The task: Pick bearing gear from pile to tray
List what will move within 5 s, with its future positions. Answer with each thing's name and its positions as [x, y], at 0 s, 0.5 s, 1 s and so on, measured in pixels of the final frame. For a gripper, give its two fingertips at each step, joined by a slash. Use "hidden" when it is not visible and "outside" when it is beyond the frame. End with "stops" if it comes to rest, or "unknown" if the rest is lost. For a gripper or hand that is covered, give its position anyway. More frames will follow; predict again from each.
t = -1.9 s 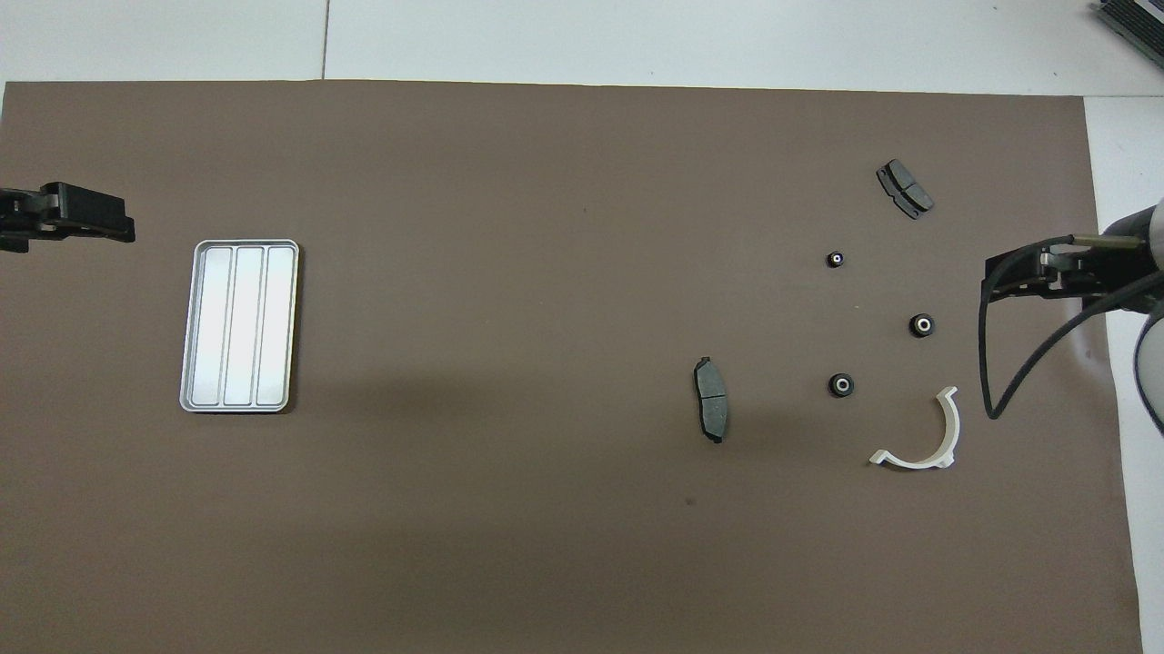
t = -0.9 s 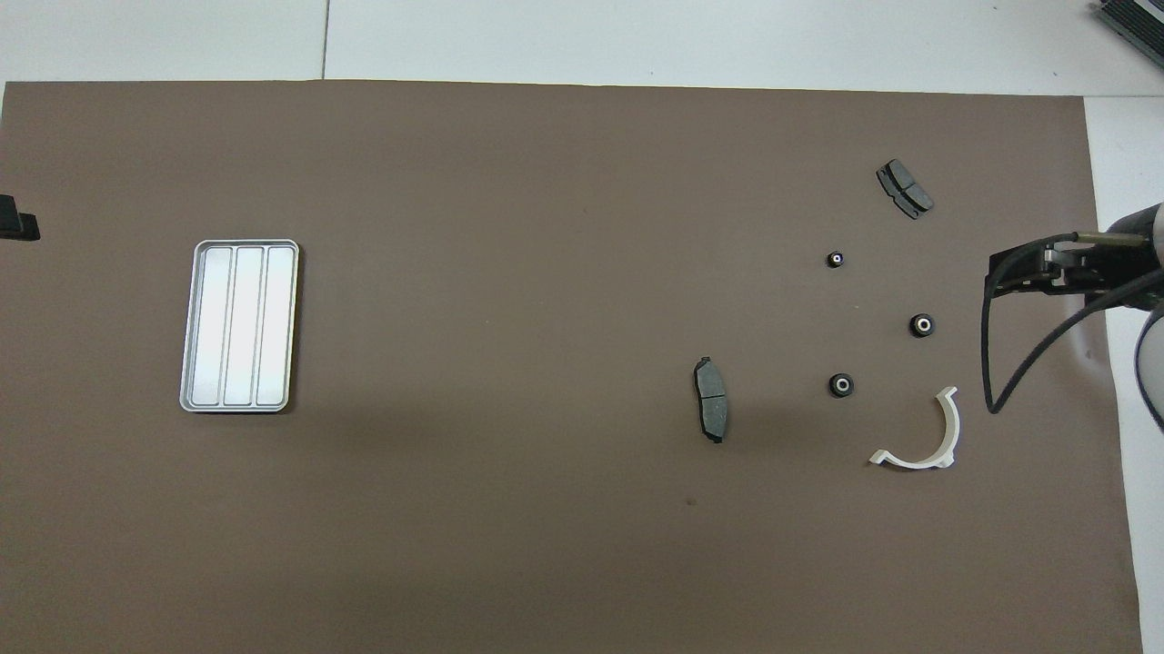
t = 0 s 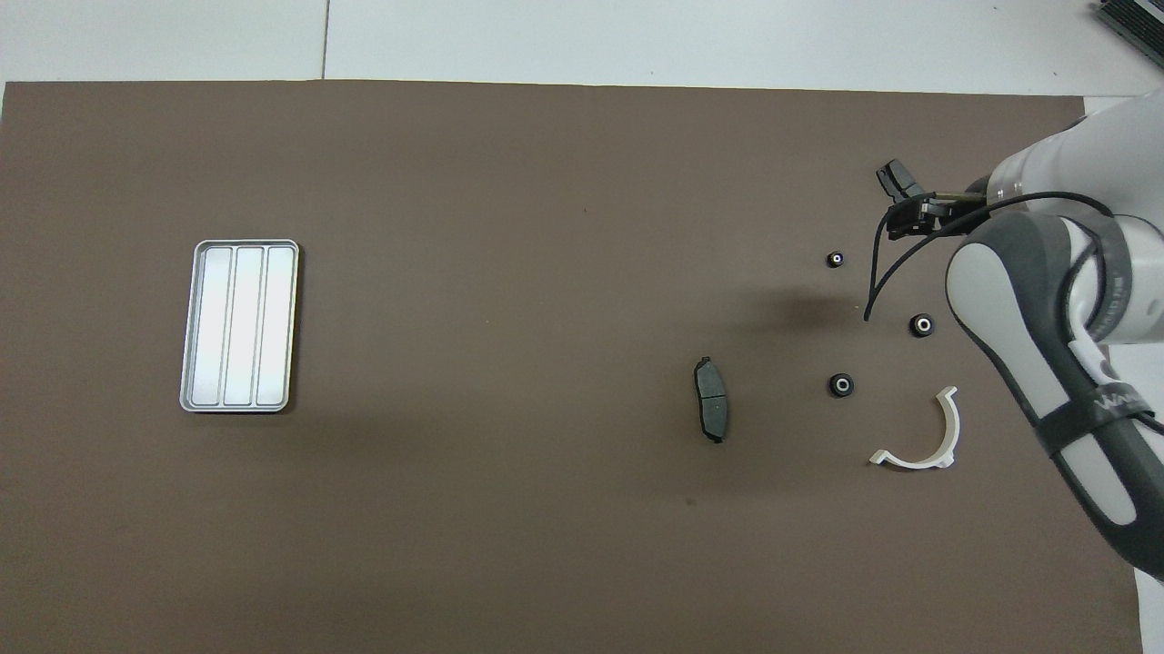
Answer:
robot's left gripper: outside outside outside [89, 220]/outside [102, 230]/outside [33, 276]/outside outside outside [48, 328]/outside [97, 308]/outside [172, 288]/[73, 294]
robot's right gripper: [967, 240]/[895, 231] [903, 244]/[842, 239] [864, 248]/[819, 245] [851, 255]/[822, 253] [840, 247]/[825, 247] [723, 262]/[707, 259] [598, 310]/[583, 304] [547, 318]/[532, 312] [517, 330]/[502, 325] [524, 343]/[507, 337] [556, 333]/[501, 312]

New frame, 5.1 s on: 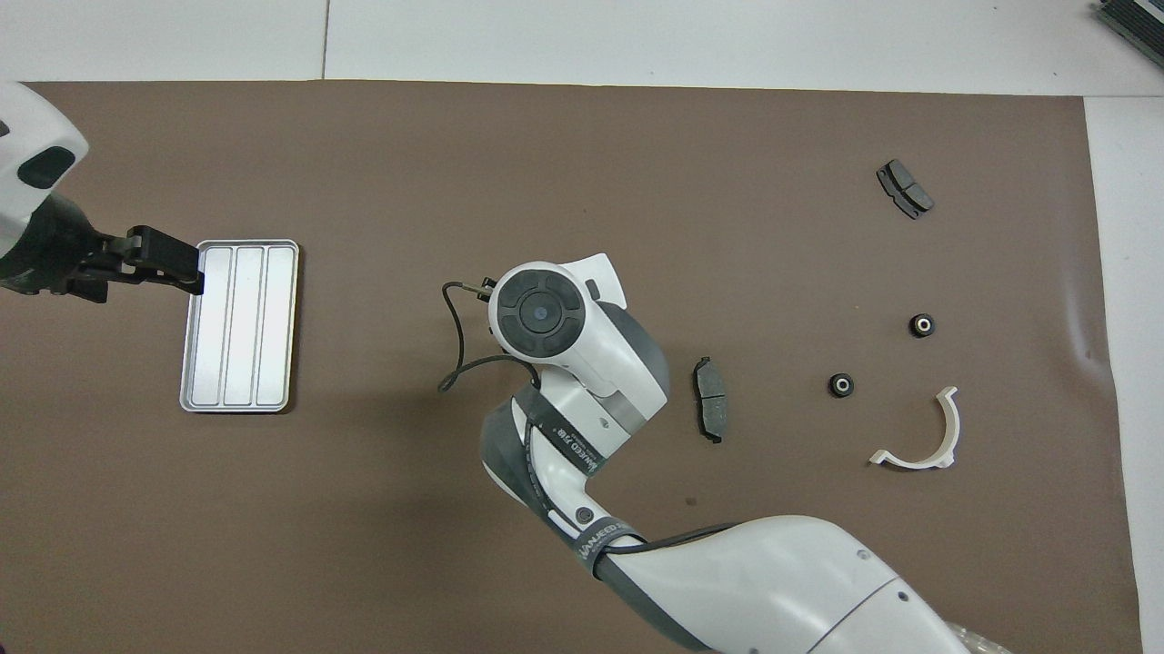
robot's left gripper: [193, 282]/[100, 290] [403, 284]/[327, 292] [556, 322]/[493, 330] [531, 329]/[472, 330] [529, 344]/[485, 344] [534, 348]/[495, 347] [524, 350]/[503, 349] [495, 331]/[479, 331] [326, 307]/[310, 306] [242, 317]/[226, 314] [264, 301]/[210, 290]
robot's right gripper: [570, 322]/[510, 297] [684, 301]/[621, 279] [799, 323]/[733, 314] [864, 337]/[799, 336] [864, 366]/[802, 366] [866, 389]/[806, 390] [853, 389]/[818, 389] [854, 371]/[831, 371] [797, 331]/[773, 330] [672, 330]/[648, 323] [560, 333]/[539, 323]

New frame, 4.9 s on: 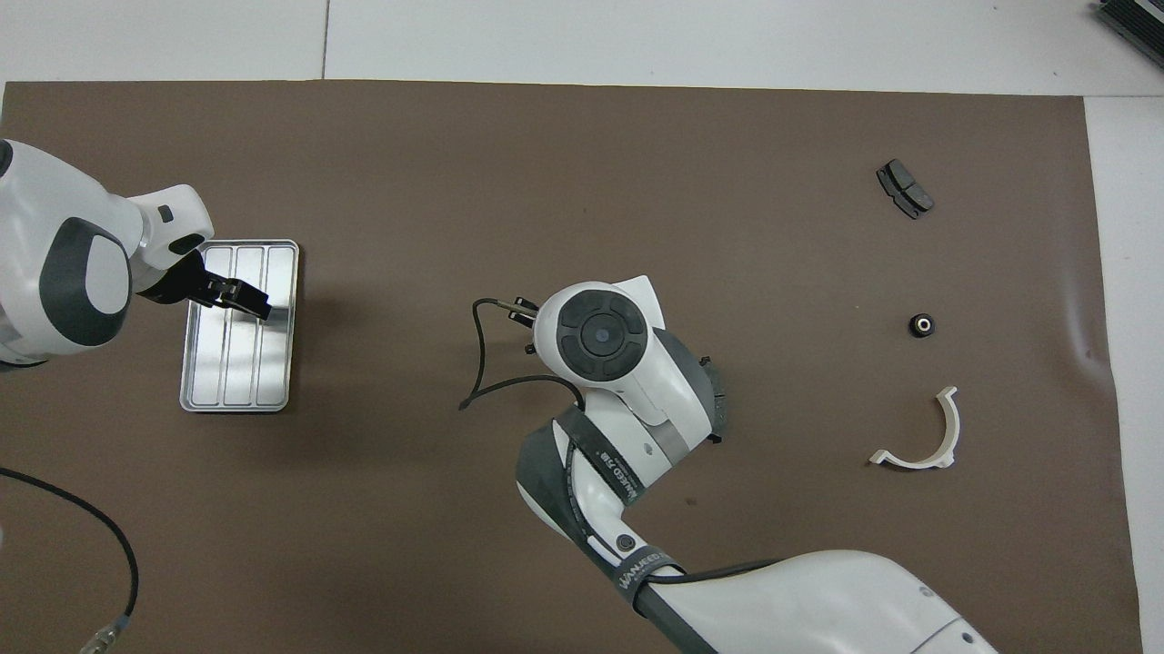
black bearing gear: hidden hidden [536, 334] hidden hidden hidden hidden [351, 286] [254, 308] [233, 323] [235, 323]
robot's left gripper: [260, 308]/[209, 298] [344, 290]/[286, 283] [439, 282]/[382, 286] [553, 306]/[504, 315] [563, 321]/[518, 329] [553, 324]/[526, 329] [522, 295]/[500, 300] [362, 275]/[338, 278] [262, 300]/[239, 297] [237, 312]/[204, 304] [277, 282]/[215, 271]
robot's right gripper: [571, 334]/[549, 324] [548, 341]/[526, 331] [606, 318]/[548, 292] [778, 295]/[712, 283] [906, 294]/[840, 295] [956, 292]/[892, 297] [953, 310]/[893, 314] [923, 311]/[904, 312] [852, 291]/[832, 292] [724, 295]/[705, 288] [603, 300]/[587, 288]

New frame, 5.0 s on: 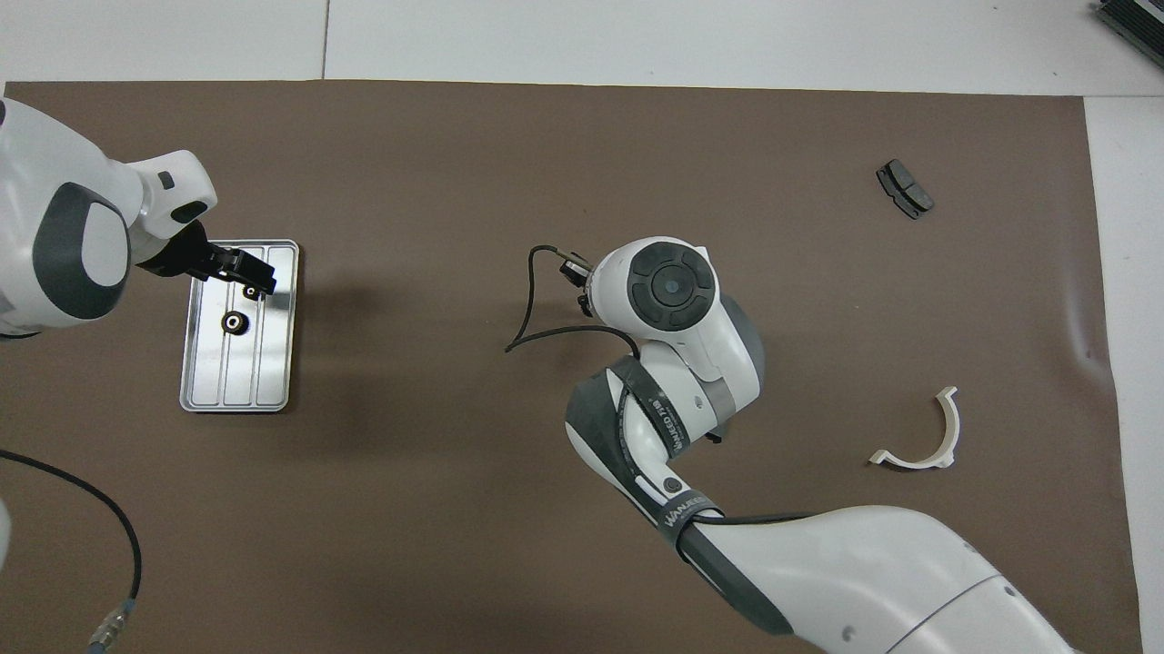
black bearing gear: hidden hidden [544, 320] hidden hidden hidden hidden hidden [306, 270] [243, 310] [259, 329]
robot's left gripper: [269, 283]/[208, 271] [418, 275]/[354, 280] [498, 264]/[447, 281] [559, 290]/[513, 307] [568, 308]/[529, 321] [561, 311]/[529, 320] [555, 313]/[533, 319] [517, 278]/[494, 286] [308, 261]/[283, 264] [248, 308]/[225, 304] [275, 333]/[241, 327]
robot's right gripper: [608, 299]/[591, 288] [562, 316]/[544, 300] [637, 296]/[588, 257] [773, 285]/[710, 264] [872, 269]/[799, 260] [962, 251]/[878, 237] [1041, 285]/[945, 273] [1053, 318]/[954, 307] [1047, 317]/[950, 306] stops

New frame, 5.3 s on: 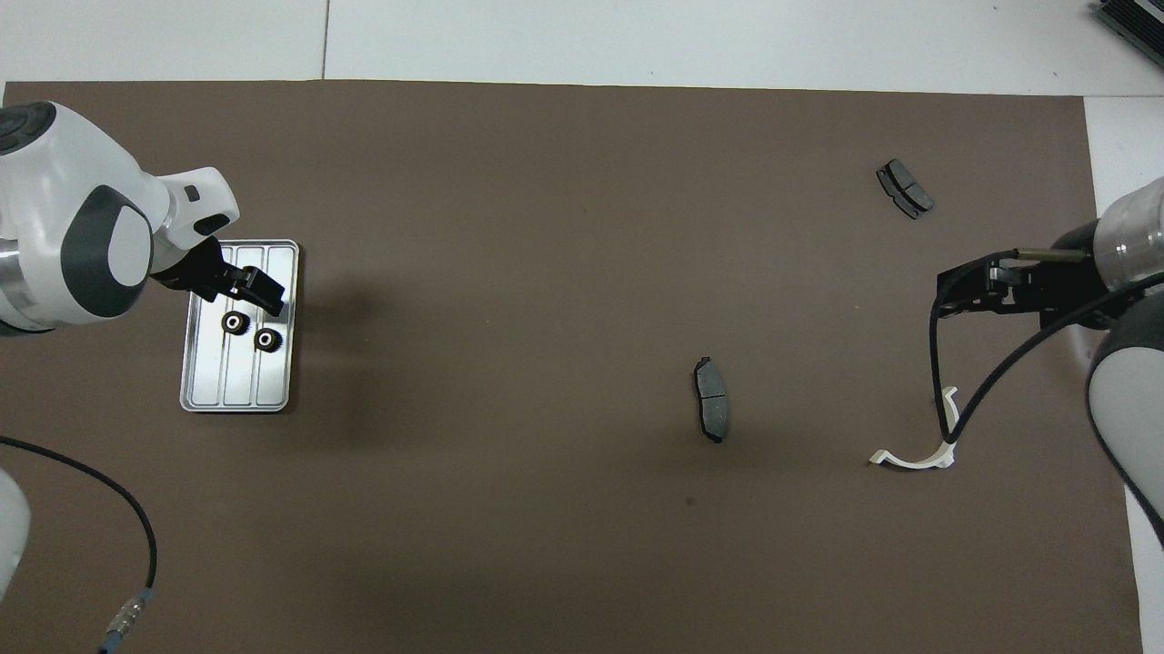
robot's left gripper: [273, 308]/[213, 296] [262, 284]/[199, 270] [251, 275]/[186, 261] [198, 244]/[132, 240] [114, 194]/[29, 190] [94, 167]/outside outside outside outside outside outside

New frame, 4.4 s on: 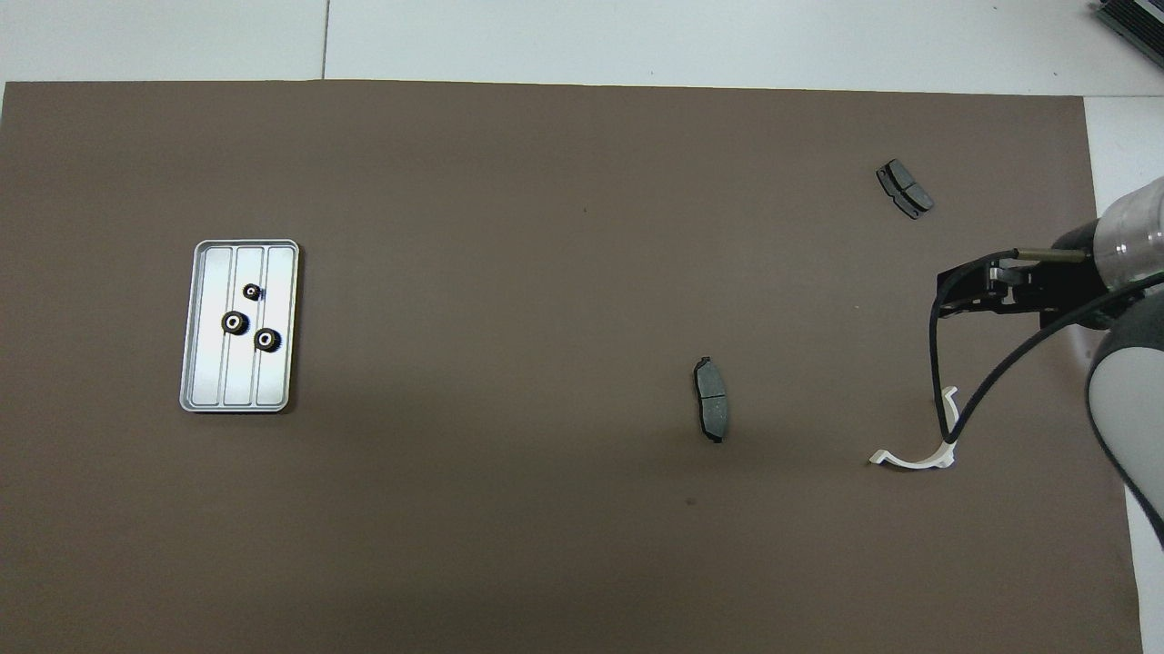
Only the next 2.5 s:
robot's left gripper: outside outside outside outside [18, 212]/outside [81, 239]/outside

